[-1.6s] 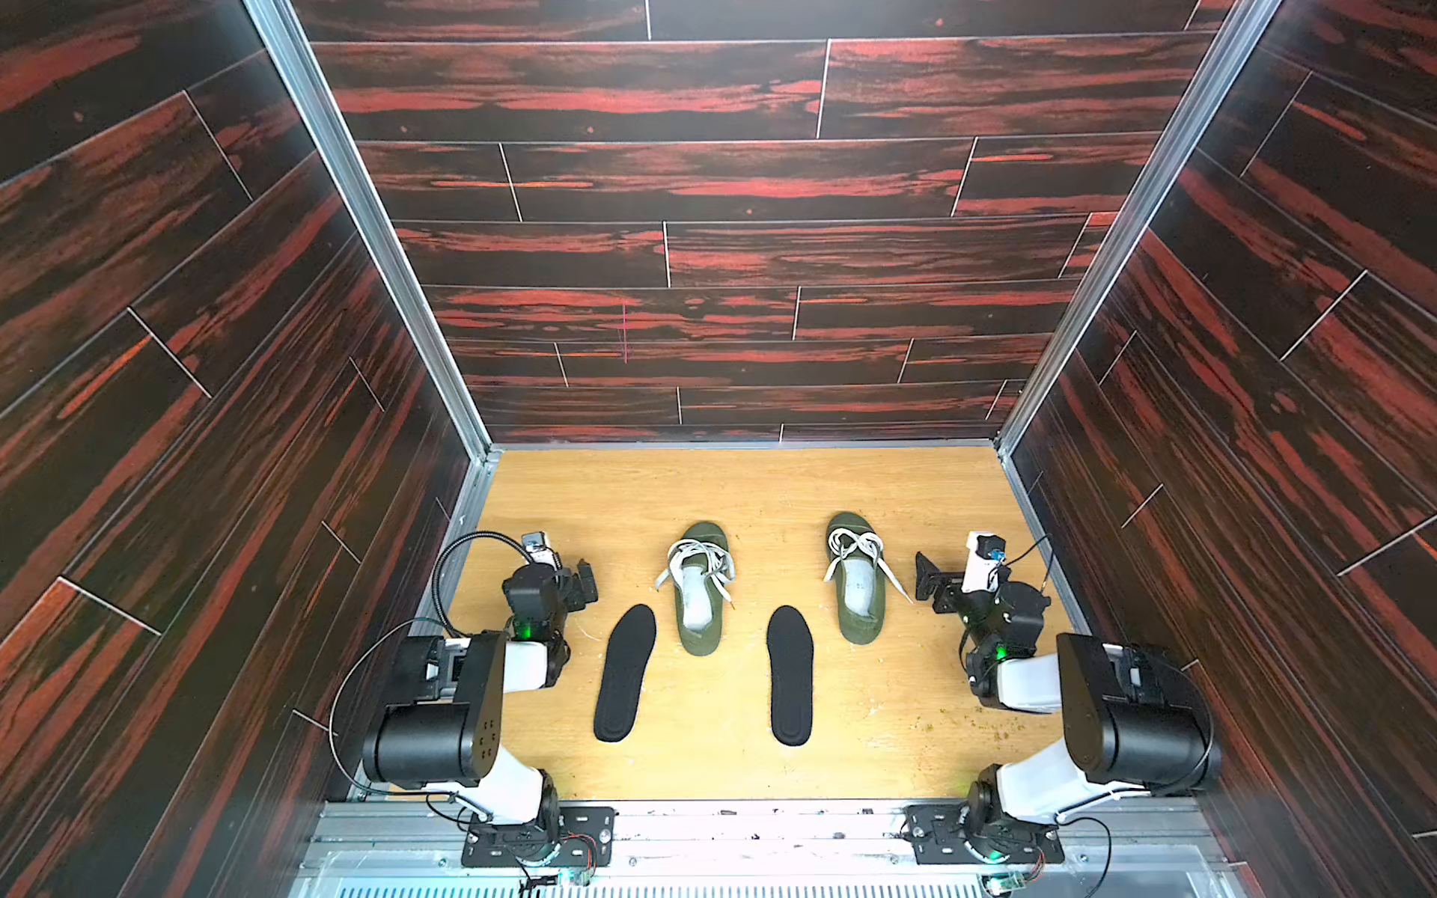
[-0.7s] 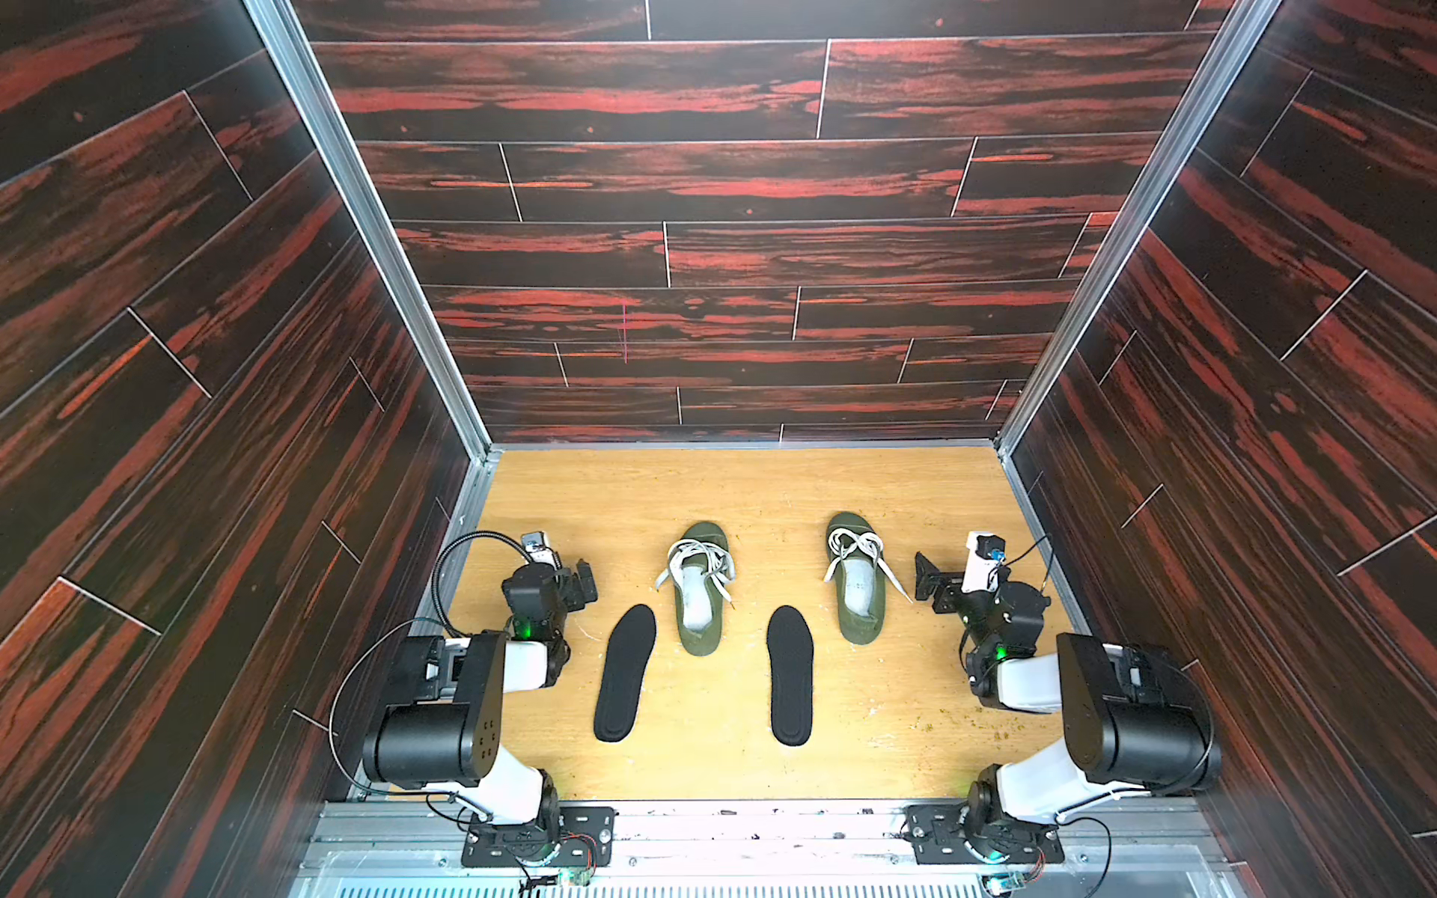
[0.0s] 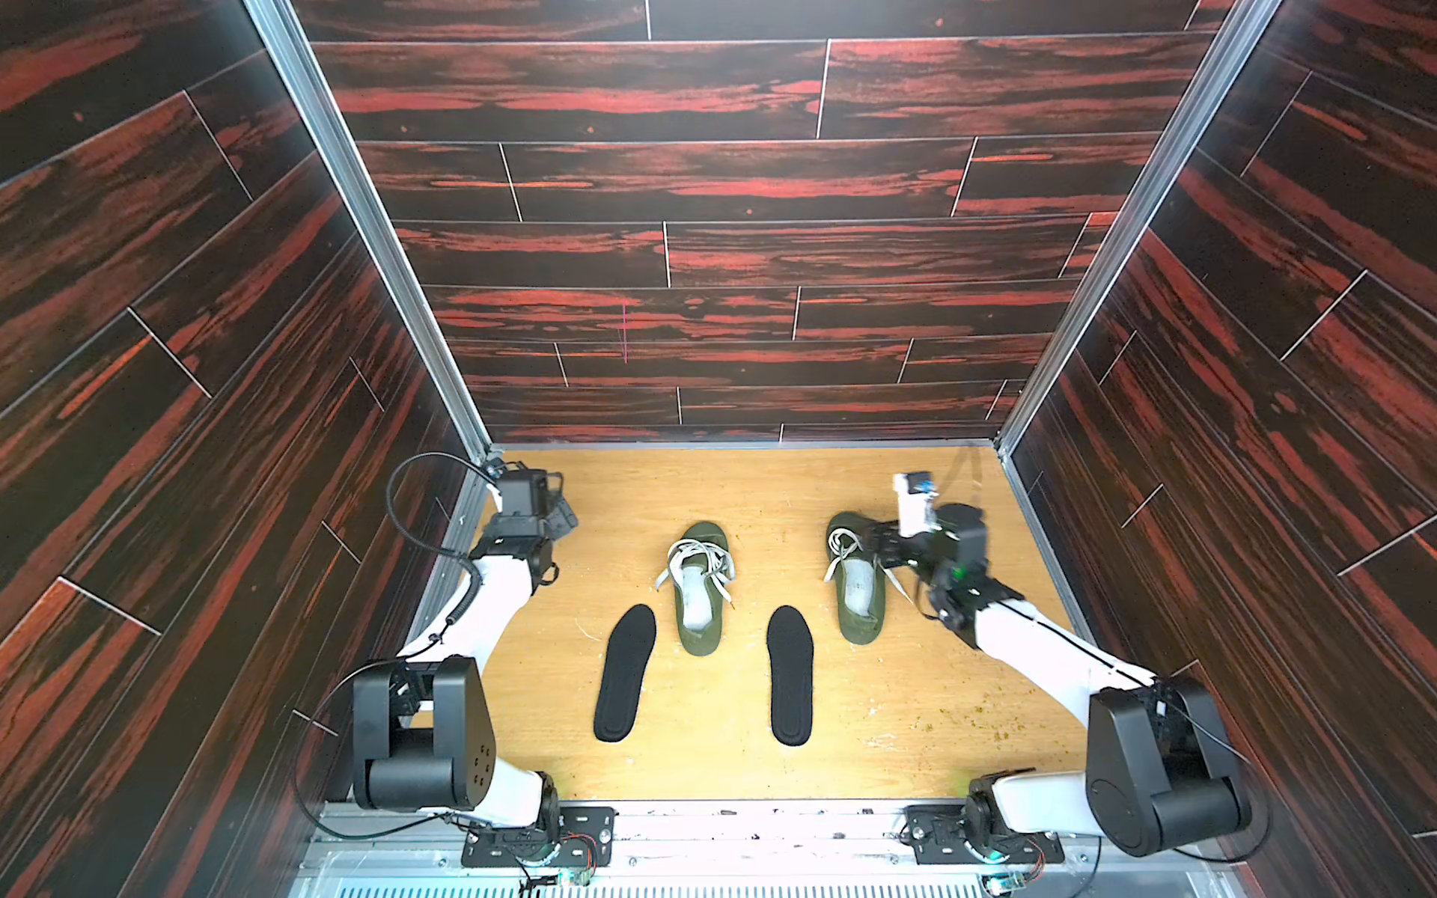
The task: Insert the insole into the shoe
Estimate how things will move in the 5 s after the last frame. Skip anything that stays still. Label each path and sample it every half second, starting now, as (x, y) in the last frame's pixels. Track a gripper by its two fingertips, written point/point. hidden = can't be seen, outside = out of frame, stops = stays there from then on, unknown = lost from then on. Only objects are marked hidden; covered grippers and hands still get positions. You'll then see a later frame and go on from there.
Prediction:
left gripper: (564, 503)/(570, 528) (625, 540)/(624, 566) (677, 570)/(670, 596) (689, 570)/(680, 591) (687, 580)/(681, 593) (690, 582)/(683, 596) (696, 581)/(685, 600) (709, 579)/(691, 602) (721, 578)/(698, 600) (720, 573)/(697, 590) (719, 568)/(697, 580)
right gripper: (873, 532)/(876, 563) (784, 557)/(787, 588) (711, 577)/(716, 608) (709, 578)/(715, 606) (719, 584)/(723, 605) (734, 584)/(734, 602) (737, 582)/(737, 602) (735, 583)/(736, 604) stops

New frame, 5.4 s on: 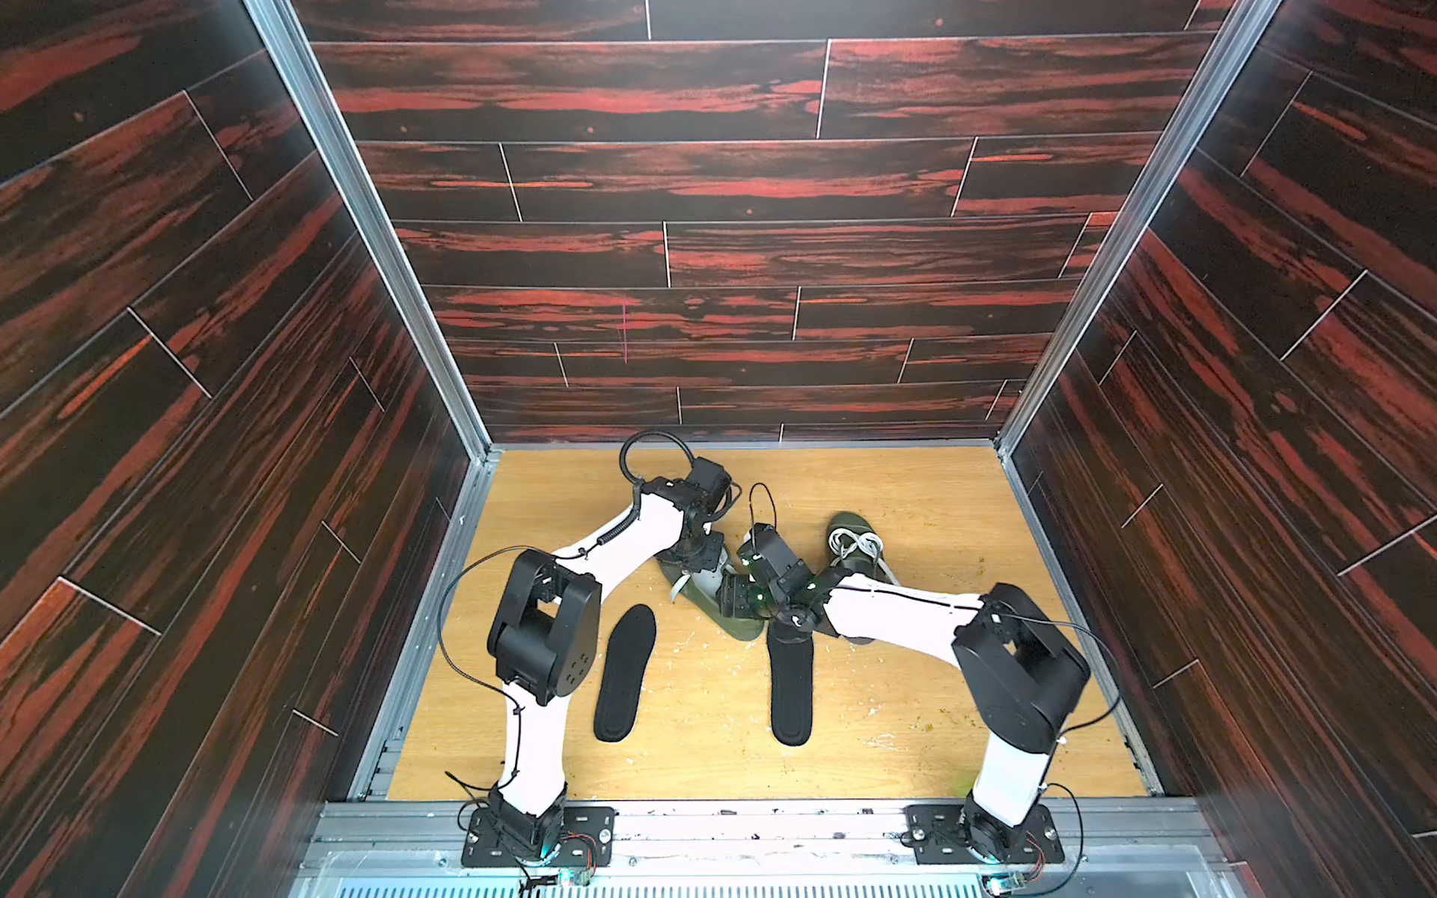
left gripper: (718, 563)/(696, 572) (701, 566)/(678, 579) (691, 569)/(670, 583) (674, 583)/(649, 597) (646, 614)/(609, 626) (639, 638)/(589, 649) (638, 644)/(587, 657) (636, 643)/(588, 658) (633, 640)/(583, 653) (630, 639)/(583, 651) (628, 626)/(594, 642)

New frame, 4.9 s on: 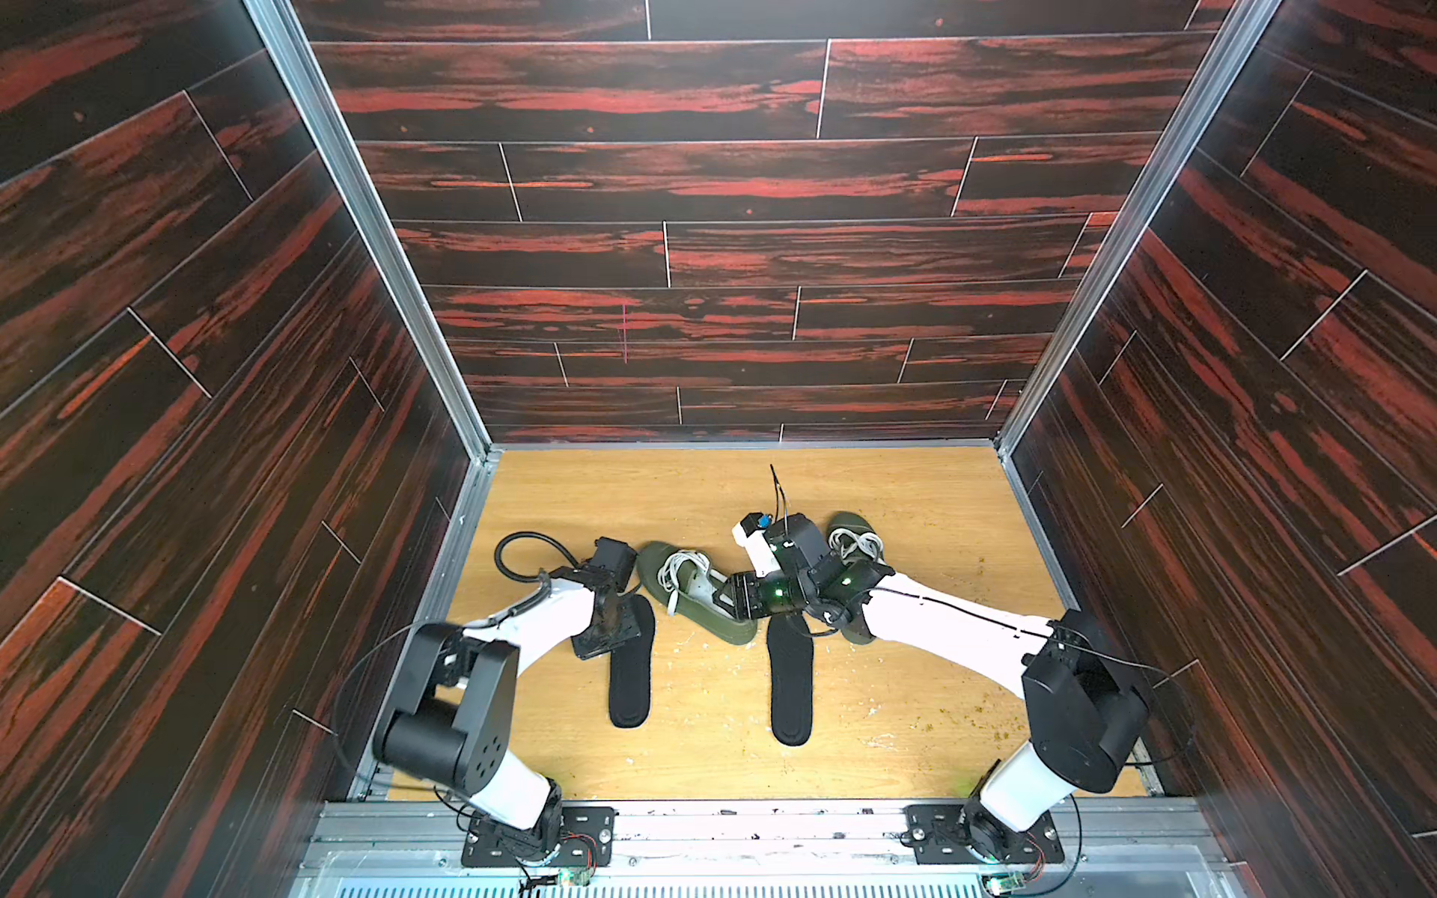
black insole: (631, 658) (642, 615) (667, 590) (692, 581) (698, 579) (703, 579) (725, 602) (734, 617) (736, 617) (745, 608) (751, 599)
left gripper: (626, 635)/(588, 651) (633, 591)/(617, 604) (656, 565)/(653, 576) (683, 557)/(680, 568) (687, 555)/(685, 566) (692, 555)/(689, 566) (698, 563)/(694, 575) (703, 559)/(696, 570) (707, 565)/(698, 576) (707, 560)/(698, 577) (711, 548)/(702, 572)
right gripper: (718, 590)/(730, 617) (703, 571)/(711, 597) (700, 562)/(706, 588) (712, 566)/(716, 593) (718, 563)/(721, 588) (723, 561)/(725, 586) (743, 581)/(752, 606) (757, 595)/(770, 620) (753, 593)/(766, 620) (752, 594)/(767, 623) (758, 613)/(771, 638)

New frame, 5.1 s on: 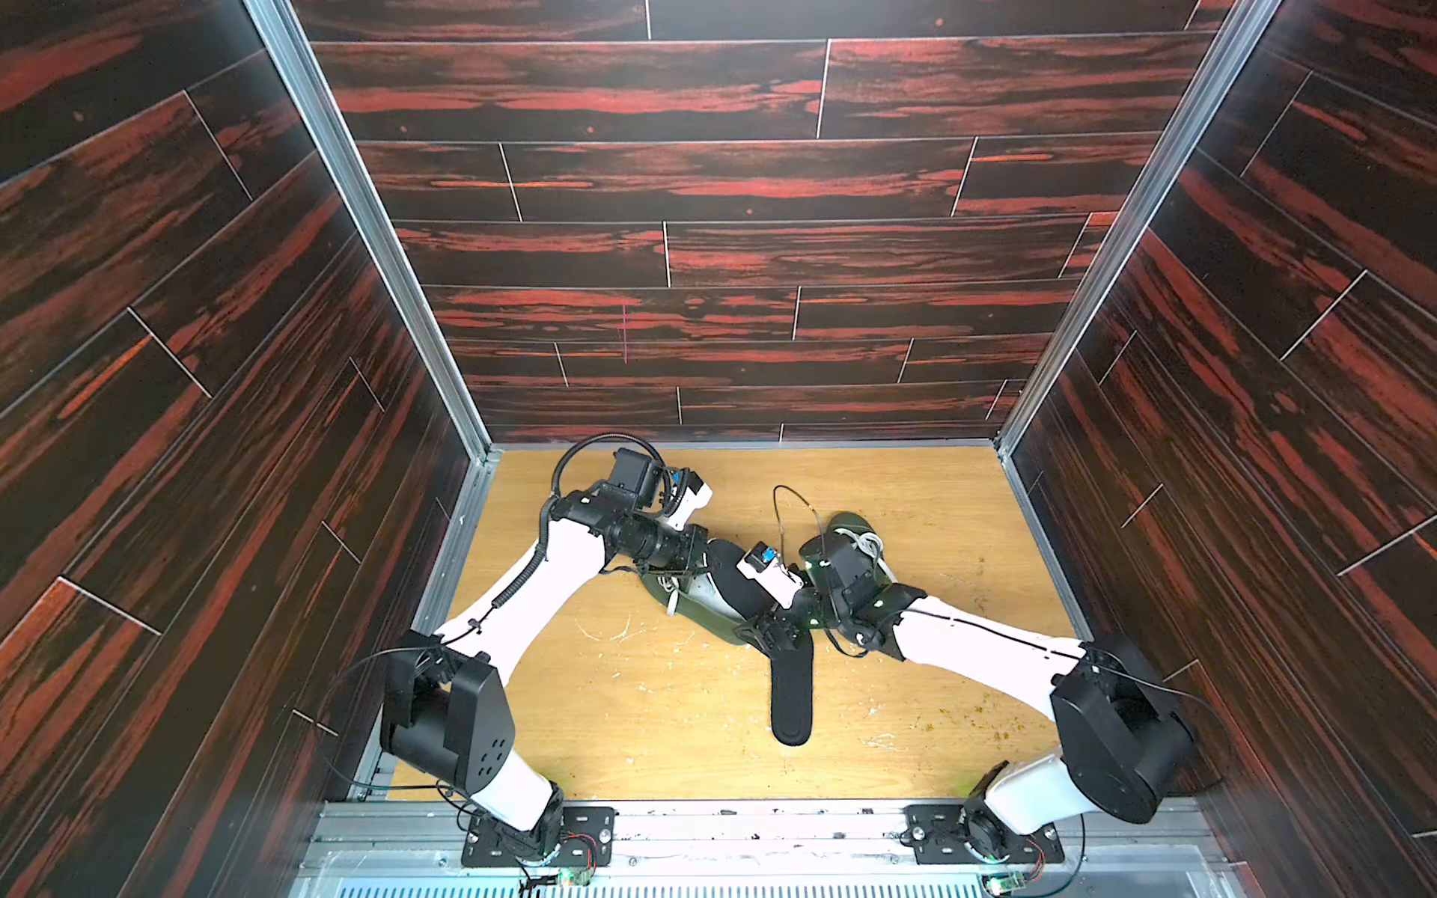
black insole: (752, 597) (750, 597) (750, 597) (751, 595) (753, 595) (755, 594) (757, 589) (759, 590) (759, 590) (765, 587) (789, 594)
left gripper: (712, 546)/(703, 570) (709, 543)/(700, 572) (707, 541)/(698, 573) (704, 542)/(695, 576) (703, 545)/(694, 578) (702, 547)/(693, 581) (701, 545)/(692, 580) (705, 552)/(694, 586) (703, 548)/(692, 584) (689, 542)/(682, 574) (703, 570)/(680, 598)
right gripper: (759, 617)/(772, 642) (754, 617)/(768, 640) (754, 615)/(766, 635) (755, 612)/(766, 629) (757, 611)/(766, 626) (756, 610)/(764, 623) (753, 608)/(759, 617) (754, 608)/(761, 617) (754, 602)/(761, 611) (758, 594)/(765, 603) (774, 595)/(781, 604)

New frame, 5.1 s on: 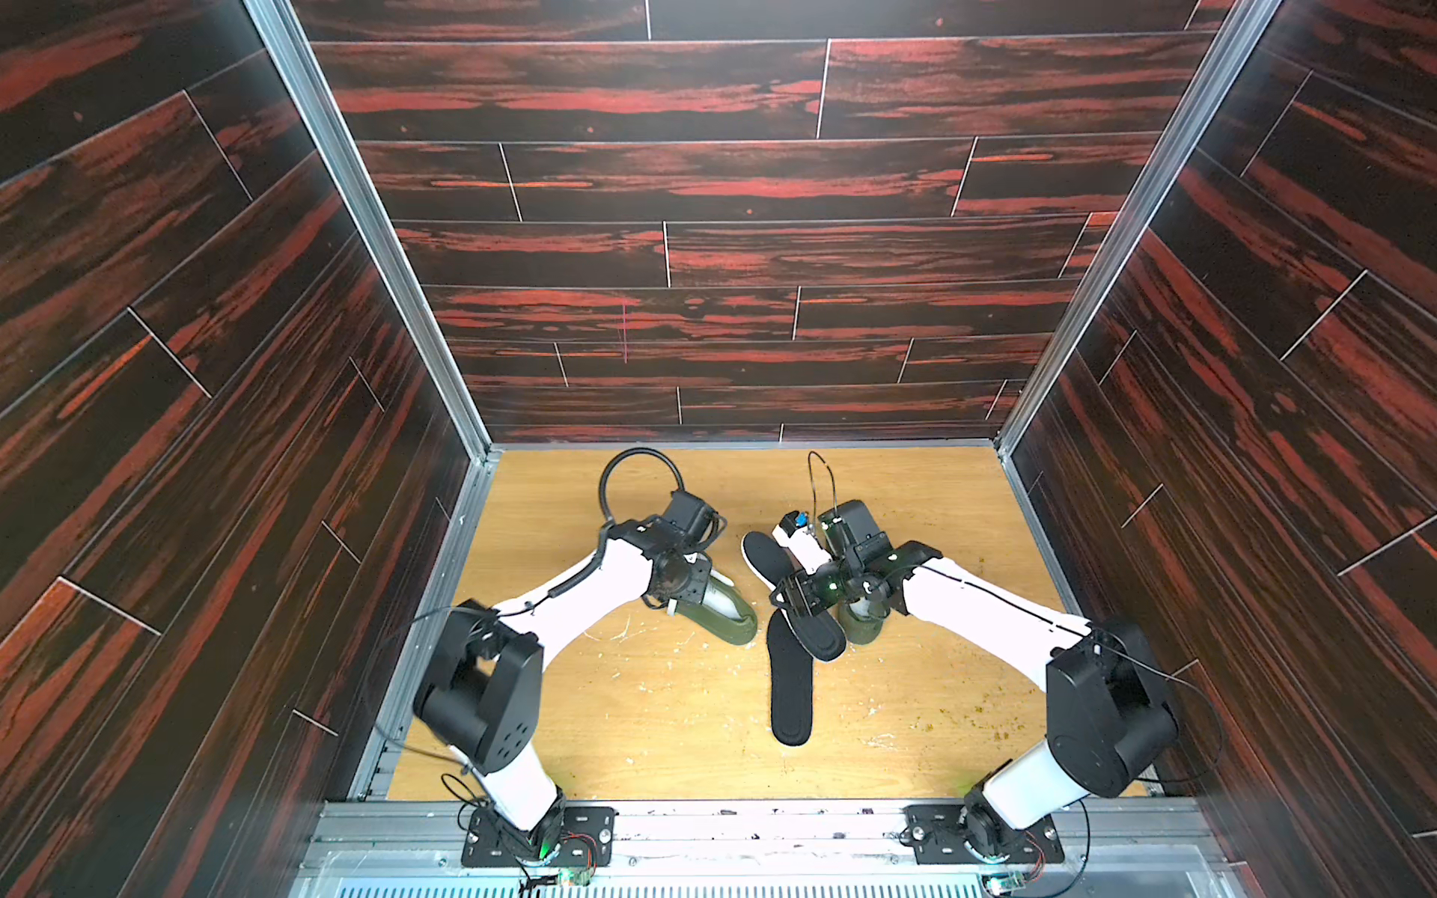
black insole: (793, 595) (793, 595) (796, 591) (799, 588) (792, 605) (773, 630) (767, 633) (770, 627) (767, 617) (764, 608) (759, 600)
left gripper: (705, 575)/(680, 602) (712, 579)/(683, 602) (722, 586)/(694, 602) (716, 585)/(695, 599) (702, 579)/(688, 587) (698, 571)/(687, 578) (701, 567)/(689, 573) (701, 560)/(690, 567) stops
right gripper: (777, 595)/(784, 604) (777, 595)/(784, 604) (780, 590)/(786, 599) (781, 588)/(788, 597) (776, 602)/(783, 611) (755, 627)/(762, 636) (749, 629)/(755, 638) (750, 623)/(757, 632) (751, 615)/(758, 624) (751, 609)/(757, 618) (746, 604)/(752, 613)

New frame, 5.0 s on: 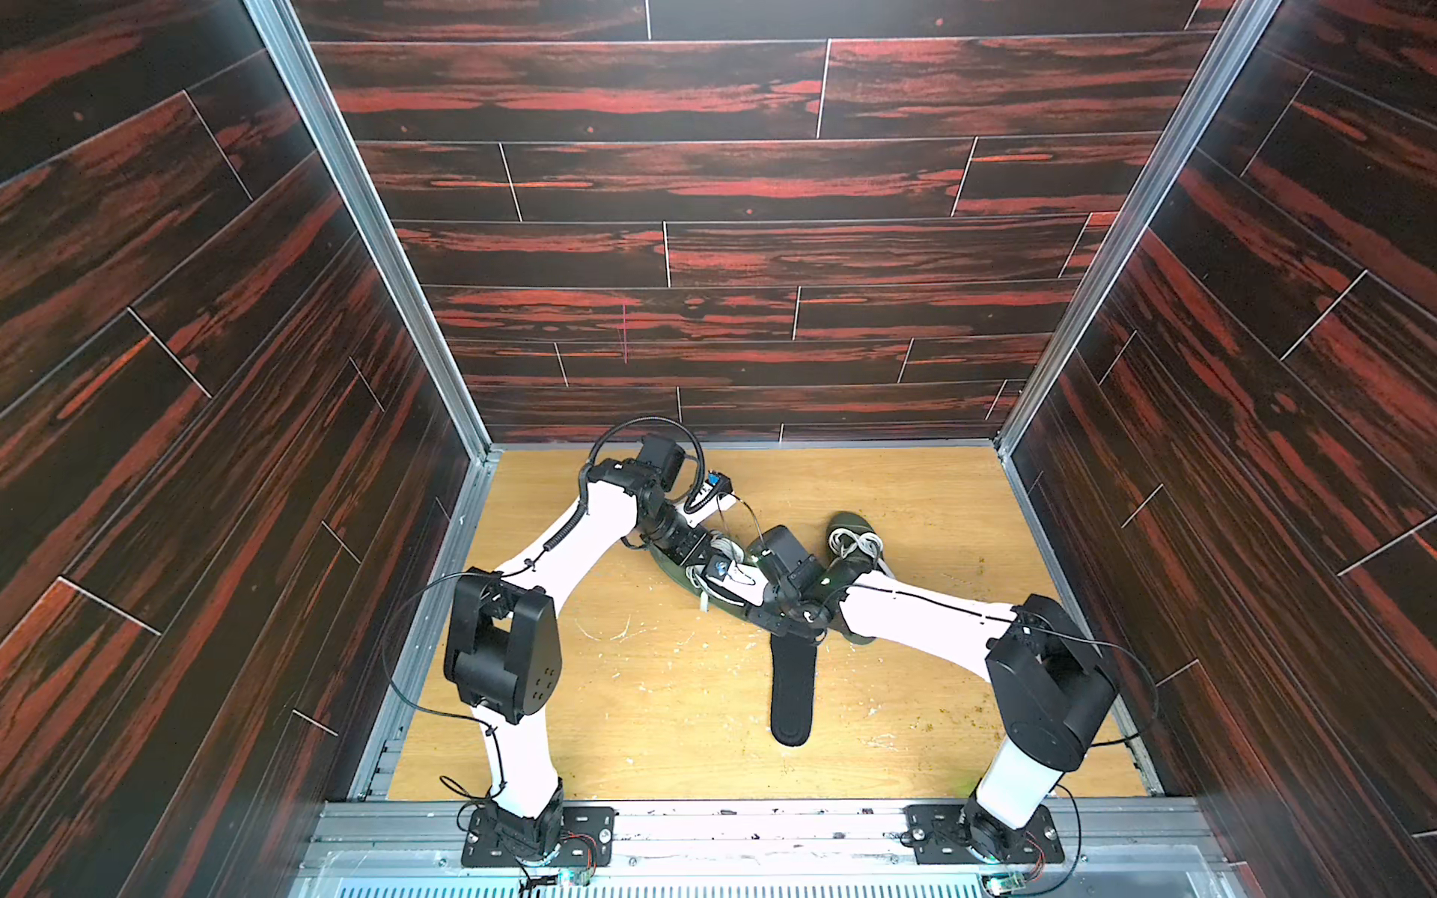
black insole: (759, 599) (746, 590) (737, 590) (730, 593) (733, 591) (737, 593) (737, 597) (733, 596) (728, 594) (722, 587) (712, 579)
right gripper: (746, 604)/(752, 613) (729, 598)/(737, 609) (715, 595)/(729, 609) (706, 590)/(726, 609) (752, 567)/(766, 593) (759, 583)/(770, 606) (757, 581)/(767, 601) (751, 578)/(759, 595) (743, 576)/(750, 589) (729, 568)/(736, 582) (716, 557)/(723, 570)

